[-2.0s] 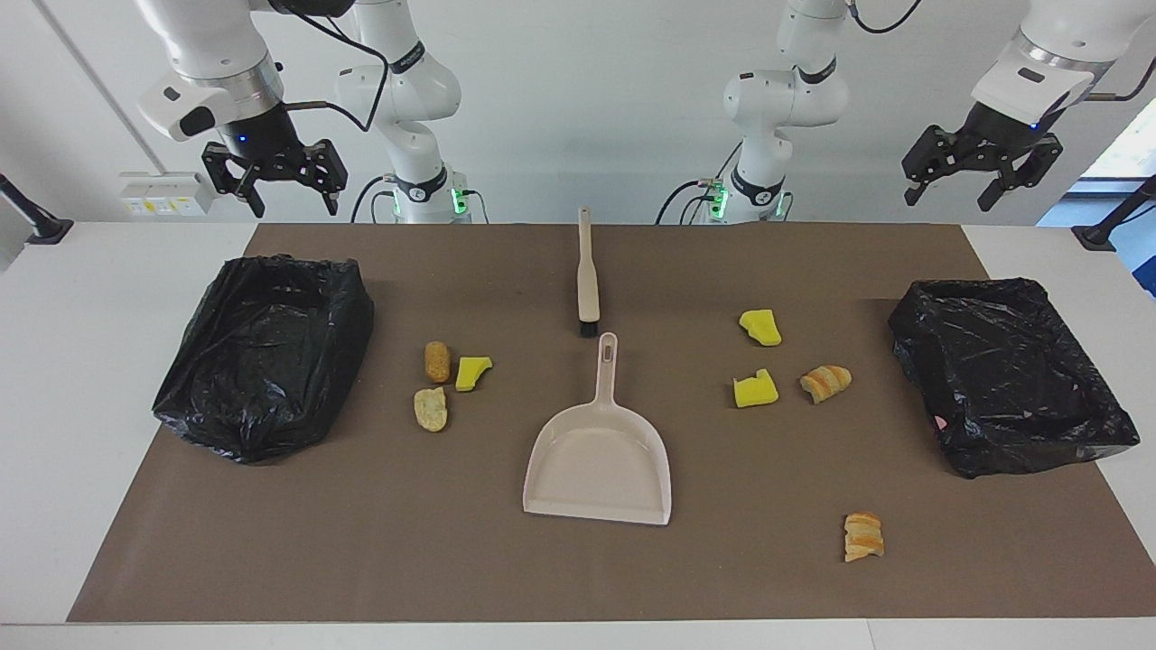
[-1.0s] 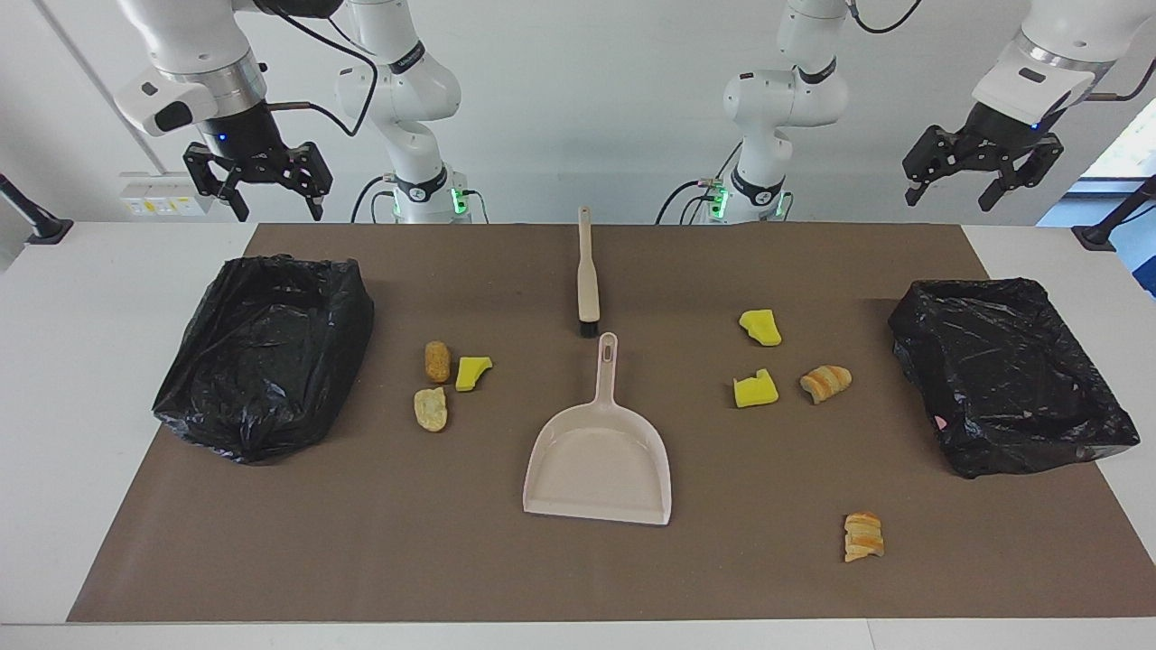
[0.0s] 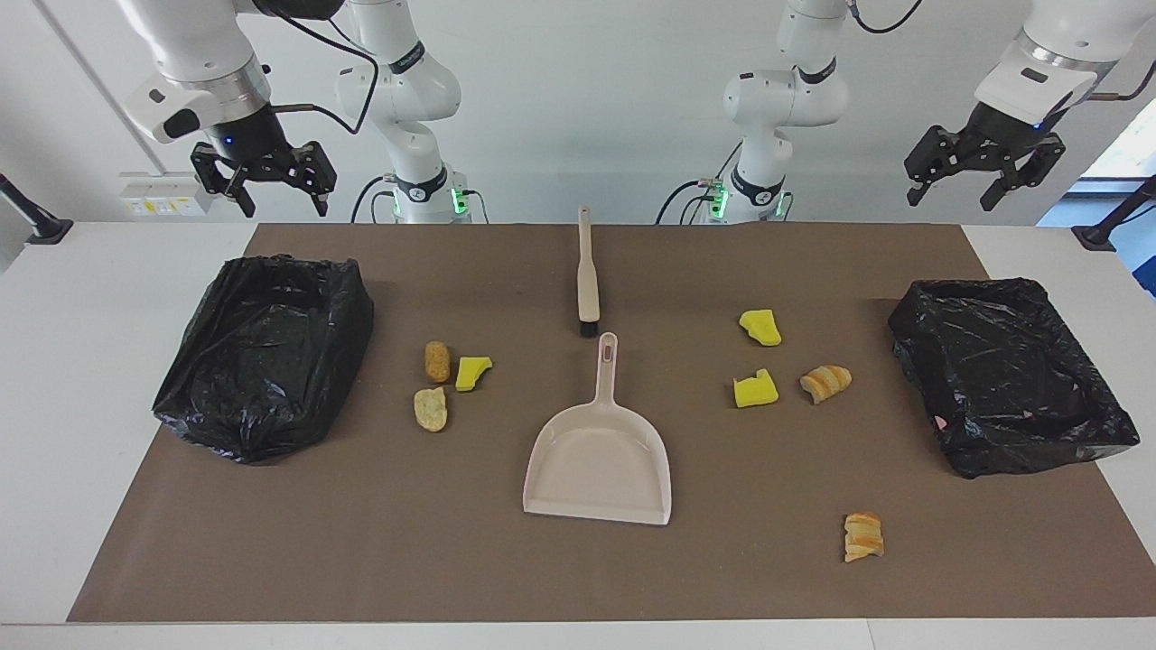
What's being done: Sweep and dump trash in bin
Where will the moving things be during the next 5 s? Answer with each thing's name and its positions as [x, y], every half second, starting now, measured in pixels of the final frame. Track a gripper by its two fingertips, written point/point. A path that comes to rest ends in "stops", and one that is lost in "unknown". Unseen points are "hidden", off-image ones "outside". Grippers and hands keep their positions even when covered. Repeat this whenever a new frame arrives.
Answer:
beige hand brush: [587, 276] [587, 276] [587, 276] [587, 276] [587, 276] [587, 276] [587, 276] [587, 276] [587, 276] [589, 276] [647, 276]
robot's left gripper: [916, 201]/[984, 205] [892, 201]/[962, 207] [843, 200]/[910, 211] [734, 207]/[793, 217] [651, 223]/[703, 228] [595, 234]/[641, 236] [572, 239]/[615, 243] [567, 235]/[606, 239] [574, 241]/[600, 244] [584, 242]/[596, 243] [630, 236]/[643, 235]
robot's right gripper: [255, 213]/[322, 212] [259, 213]/[326, 212] [259, 213]/[326, 212] [259, 213]/[326, 212] [260, 214]/[327, 212] [262, 215]/[328, 214] [284, 229]/[351, 226] [342, 295]/[411, 292] [395, 334]/[460, 331] [470, 334]/[530, 336] [518, 353]/[573, 359]

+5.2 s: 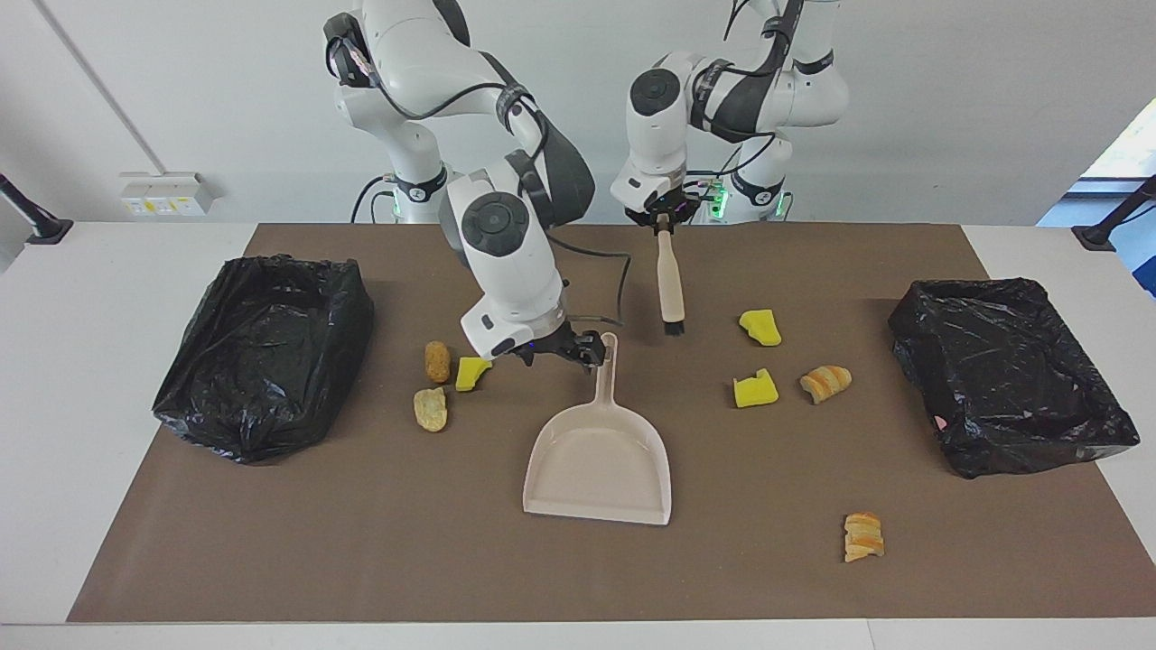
beige dustpan: [598, 450] [598, 450] [598, 450] [598, 450] [595, 451] [591, 425] [576, 400] [578, 370] [597, 351] [608, 344] [613, 337]
beige hand brush: [670, 276] [723, 279] [821, 312] [847, 336] [844, 345] [815, 329] [799, 321] [837, 395] [899, 468] [920, 517] [912, 533]
striped croissant piece: [825, 383] [825, 383] [825, 383] [824, 383] [823, 383] [784, 367] [764, 359] stops
robot's left gripper: [661, 234]/[673, 232] [729, 238]/[742, 234] [811, 280]/[823, 276] [824, 301]/[838, 299] [826, 294]/[840, 296] [805, 279]/[818, 282] [810, 281]/[824, 285] [852, 348]/[868, 353] [913, 419]/[930, 425] [927, 473]/[945, 479] [920, 478]/[937, 485]
robot's right gripper: [537, 363]/[590, 371] [580, 369]/[631, 376] [581, 368]/[629, 375] [597, 370]/[621, 374] [599, 371]/[617, 372] [555, 331]/[574, 325] [493, 310]/[509, 300] [488, 321]/[498, 307] [522, 329]/[527, 315] [534, 327]/[538, 313] [537, 314]/[542, 301]

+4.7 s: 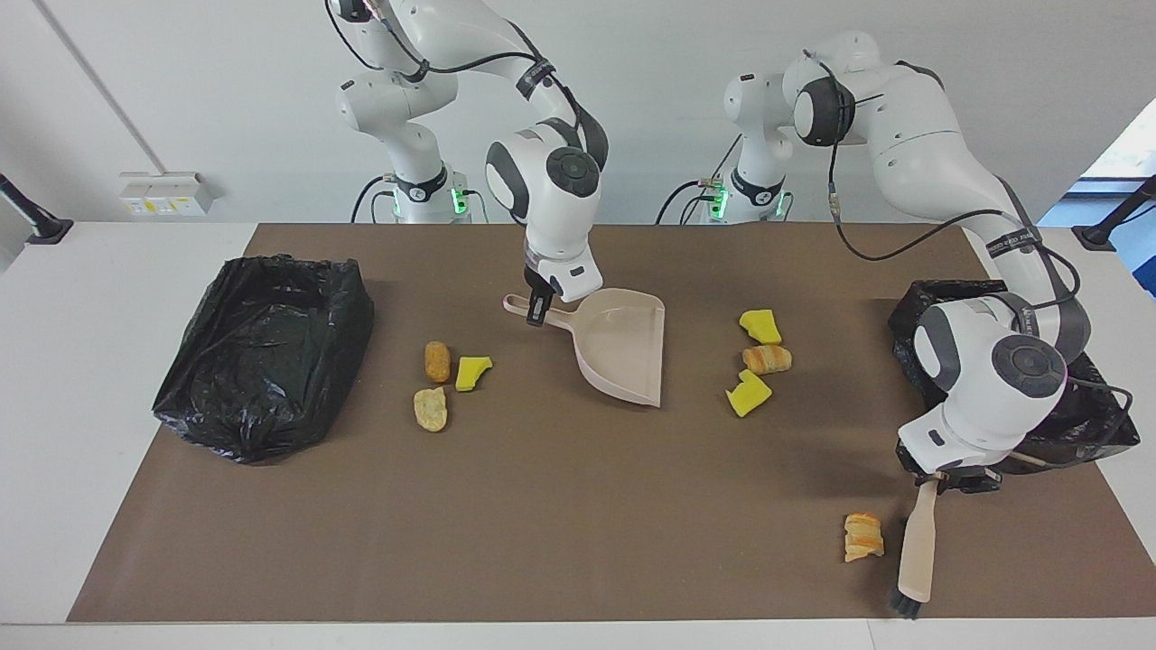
beige dustpan: [610, 341] [614, 334] [617, 330] [618, 328] stops
beige hand brush: [918, 538] [909, 529] [892, 496] [860, 440] [827, 403] [787, 369] [771, 353] [724, 340] [691, 330] [683, 326] [686, 306]
yellow sponge piece: [748, 394] [748, 394] [748, 394] [748, 394] [745, 392] [719, 377] [710, 372] [673, 363] [645, 356] [643, 356] [634, 354]
striped croissant piece: [766, 359] [766, 359] [766, 359] [766, 359] [764, 358] [749, 342] [741, 335] [701, 318] [675, 307] [670, 307] [663, 305]
golden bread chunk: [863, 536] [862, 535] [846, 511] [814, 459] [786, 417] [754, 380] [741, 368] [703, 355] [675, 343] stops
robot's left gripper: [921, 483]/[938, 490] [922, 474]/[938, 482] [926, 440]/[940, 450] [896, 401]/[909, 411] [852, 346]/[862, 356] [811, 313]/[822, 322] [767, 303]/[779, 307] [708, 289]/[720, 292] [688, 281]/[700, 283] [667, 269]/[679, 271] [686, 251]/[699, 254]
robot's right gripper: [535, 324]/[539, 310] [544, 303]/[550, 290] [545, 300]/[551, 288] [544, 298]/[550, 286] [547, 293]/[553, 281] stops

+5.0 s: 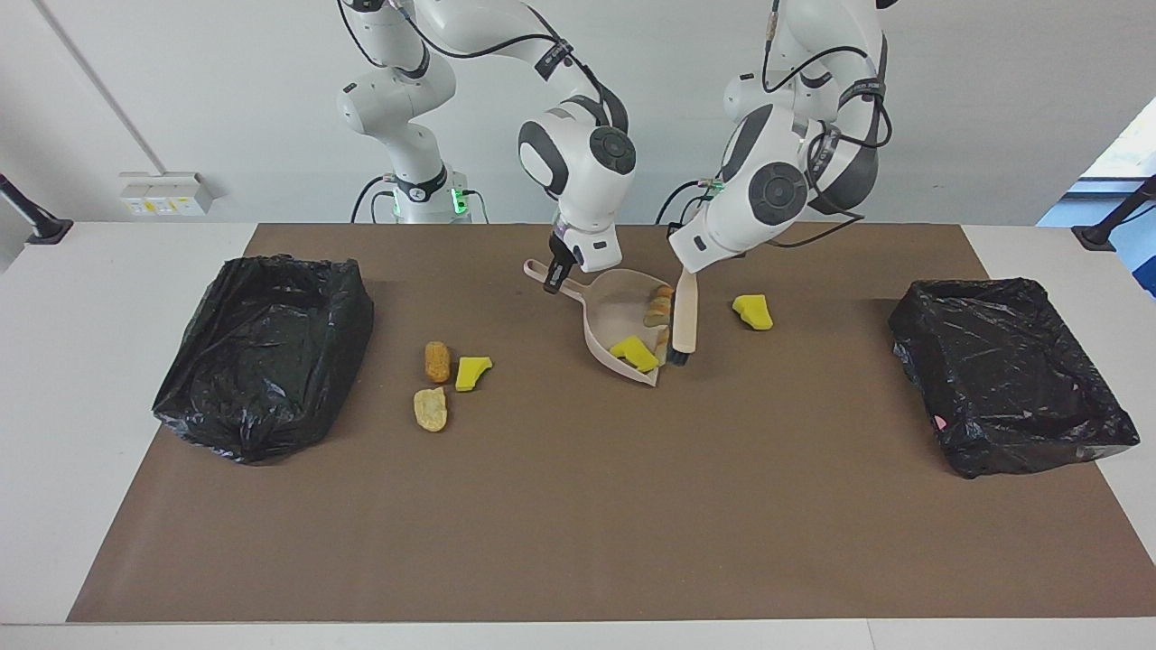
beige hand brush: [685, 307] [751, 287] [785, 287] [793, 285] [791, 289] [718, 283] [693, 288] [739, 325] [723, 322] [690, 303] [692, 302]
yellow sponge piece: [753, 311] [753, 311] [753, 311] [753, 311] [753, 311] [695, 309] [665, 318] [670, 323] [669, 323] [662, 297] [661, 292]
yellow sponge piece: [634, 354] [638, 352] [645, 352] [647, 350] [647, 350] [647, 350] [647, 350] [647, 350] [647, 350] [628, 333] [621, 327]
striped croissant piece: [663, 305] [667, 303] [675, 303] [676, 302] [676, 302] [646, 300] [628, 299] stops
golden bread chunk: [668, 341] [681, 350] [688, 350] [690, 350] [690, 350] [690, 350] [690, 350] [690, 350] [686, 348] [657, 324] [651, 317]
robot's left gripper: [685, 251]/[698, 254] [741, 235]/[755, 236] [764, 238]/[776, 236] [758, 251]/[769, 247] [722, 254]/[734, 252] [673, 248]/[685, 247] [674, 238]/[686, 239] [736, 279]/[748, 282] [736, 277]/[748, 282] [704, 252]/[714, 258] [713, 254]/[725, 258]

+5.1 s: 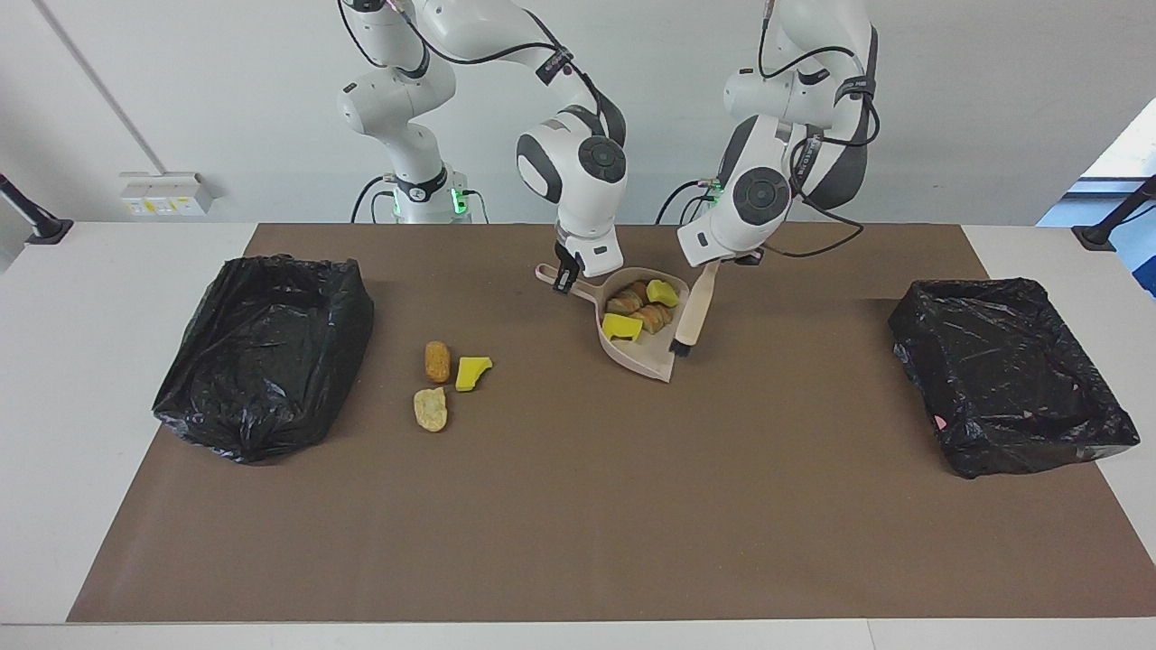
beige dustpan: [632, 318] [623, 323] [567, 325] [463, 334] [343, 337] [248, 327] [199, 316] [190, 316] [173, 316] [162, 305] [164, 265]
beige hand brush: [695, 303] [749, 287] [713, 268] [654, 246] [633, 236] [634, 242] stops
yellow sponge piece: [661, 292] [656, 300] [605, 294] [506, 303] [389, 307] [296, 300] [252, 294] [253, 296] [271, 307] [287, 316] [287, 316]
yellow sponge piece: [621, 327] [609, 332] [547, 332] [437, 344] [317, 347] [217, 333] [169, 324] [174, 328] [203, 340] [230, 353] [224, 358]
striped croissant piece: [627, 298] [618, 303] [561, 302] [459, 312] [343, 313] [249, 303] [202, 294] [203, 295] [225, 303] [253, 321] [244, 327]
golden bread chunk: [652, 318] [645, 325] [590, 323] [488, 334] [372, 337] [276, 328] [229, 321] [230, 324] [253, 334] [284, 343] [284, 343]
robot's left gripper: [717, 253]/[730, 256] [733, 239]/[747, 239] [698, 221]/[711, 221] [643, 206]/[655, 206] [618, 203]/[629, 202] [619, 207]/[630, 206] [619, 215]/[630, 215] [618, 215]/[630, 215] [610, 215]/[633, 215] [611, 231]/[654, 236] [699, 263]/[751, 268]
robot's right gripper: [563, 293]/[568, 281] [551, 295]/[557, 283] [485, 287]/[494, 274] [381, 295]/[393, 280] [250, 293]/[264, 279] [160, 276]/[177, 263] [94, 262]/[110, 249] [75, 267]/[90, 252] [58, 268]/[72, 253] [36, 252]/[51, 237] [27, 193]/[44, 178]

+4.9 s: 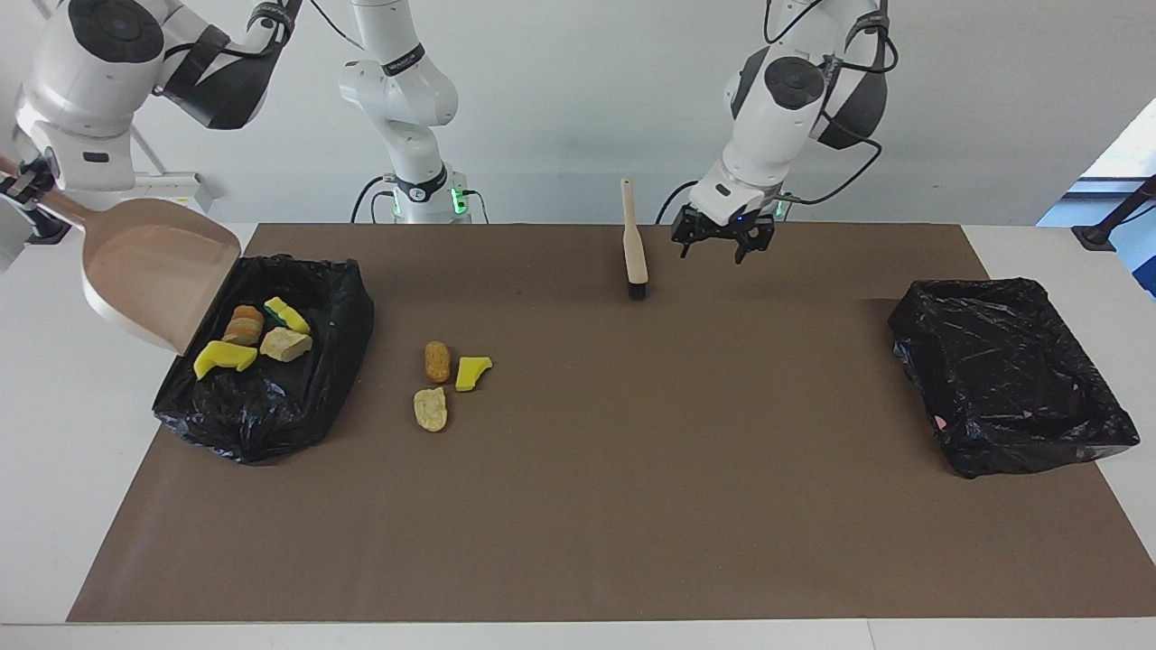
beige dustpan: [150, 264] [234, 270] [308, 284] [424, 338] [527, 387] [607, 412] [656, 424] stops
robot's left gripper: [684, 256]/[734, 261] [790, 272]/[848, 279] [873, 230]/[937, 238] [883, 216]/[949, 224] [888, 210]/[954, 217] [881, 209]/[948, 217] [885, 209]/[951, 216] [881, 207]/[947, 215] [883, 206]/[948, 214] [884, 206]/[950, 214] [859, 238]/[926, 248]
robot's right gripper: [25, 202]/[41, 187] [93, 186]/[111, 173] [245, 217]/[263, 207] [391, 269]/[409, 262] [512, 310]/[530, 307] [613, 336]/[631, 336] [643, 345]/[660, 345] [642, 351]/[659, 351] [626, 354]/[668, 352] [613, 324]/[664, 322] [600, 258]/[652, 256]

